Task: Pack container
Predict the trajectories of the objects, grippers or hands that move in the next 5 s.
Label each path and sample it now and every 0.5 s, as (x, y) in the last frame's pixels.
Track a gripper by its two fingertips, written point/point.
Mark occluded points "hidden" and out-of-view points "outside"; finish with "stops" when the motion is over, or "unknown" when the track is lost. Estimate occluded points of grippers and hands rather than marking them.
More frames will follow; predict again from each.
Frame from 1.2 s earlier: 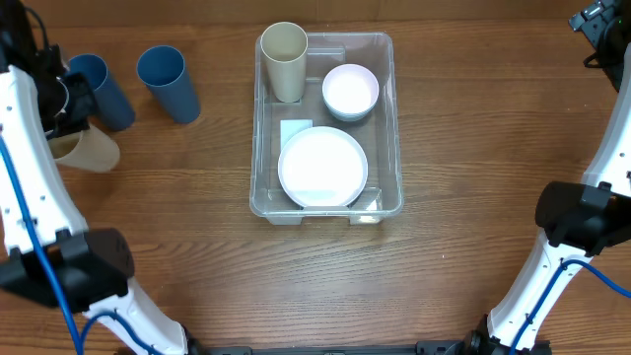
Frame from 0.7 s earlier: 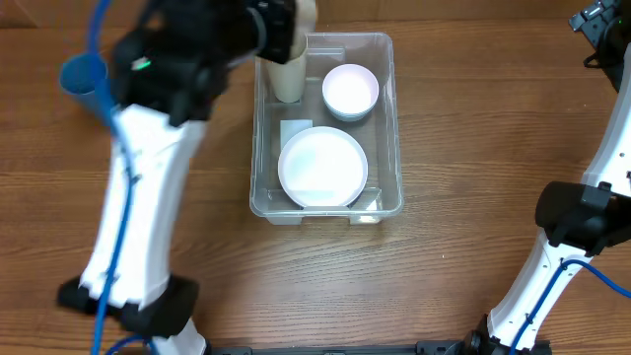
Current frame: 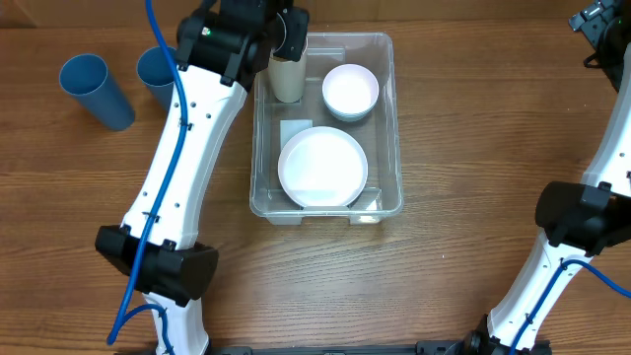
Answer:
blue cup: (169, 84) (169, 84) (169, 84) (168, 82) (262, 90) (285, 94) (286, 103) stops
blue cup: (97, 92) (97, 92) (97, 92) (97, 92) (97, 92) (97, 92) (97, 92) (97, 92) (97, 92) (98, 92) (141, 94)
robot's left gripper: (284, 20)/(284, 20) (277, 7)/(307, 15) (149, 44)/(190, 41) (195, 76)/(195, 76) (272, 66)/(272, 67) (304, 86)/(305, 86) (295, 98)/(304, 103) (266, 39)/(308, 55) (68, 55)/(119, 36) (108, 79)/(123, 72) (124, 57)/(124, 57)

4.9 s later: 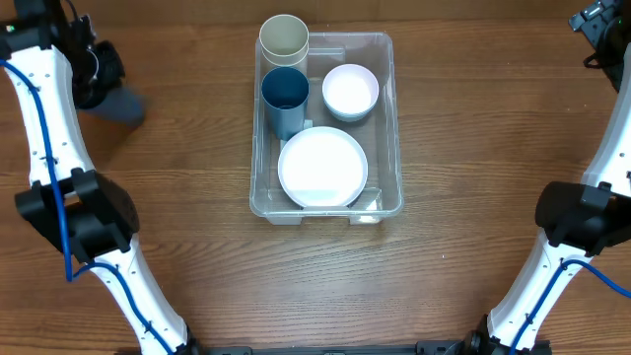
blue cup: (104, 96) (285, 86) (284, 91) stops
robot's left gripper: (121, 83)/(121, 83) (300, 56)/(300, 56) (306, 81)/(310, 83) (268, 69)/(303, 83) (125, 94)/(217, 118) (67, 110)/(161, 115) (159, 205)/(215, 208) stops
robot's right gripper: (583, 33)/(618, 75) (583, 33)/(618, 75) (582, 33)/(618, 75) (582, 33)/(618, 75) (583, 33)/(618, 75) (583, 33)/(618, 75) (583, 33)/(618, 75) (582, 33)/(618, 75) outside/(627, 47) (464, 174)/(517, 173) (442, 200)/(491, 198)

